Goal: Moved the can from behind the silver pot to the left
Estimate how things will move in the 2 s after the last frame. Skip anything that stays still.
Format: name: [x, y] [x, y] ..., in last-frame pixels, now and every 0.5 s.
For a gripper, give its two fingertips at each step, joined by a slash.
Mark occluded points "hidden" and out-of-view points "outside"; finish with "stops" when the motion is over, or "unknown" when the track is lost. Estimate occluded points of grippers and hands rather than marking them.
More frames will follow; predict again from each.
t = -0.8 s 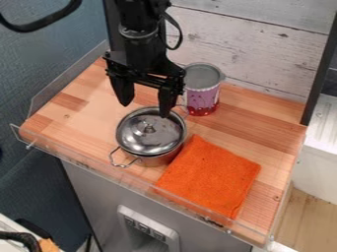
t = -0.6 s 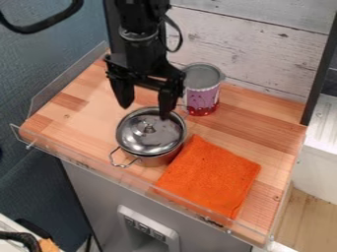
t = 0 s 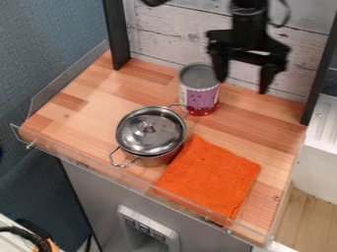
purple and red can: [201, 89] [201, 89] [178, 84] [140, 81] [112, 80]
black robot gripper: [222, 82]/[262, 93] [229, 89]/[267, 100] [205, 88]/[239, 97] [164, 87]/[195, 95] [135, 77]/[166, 84]

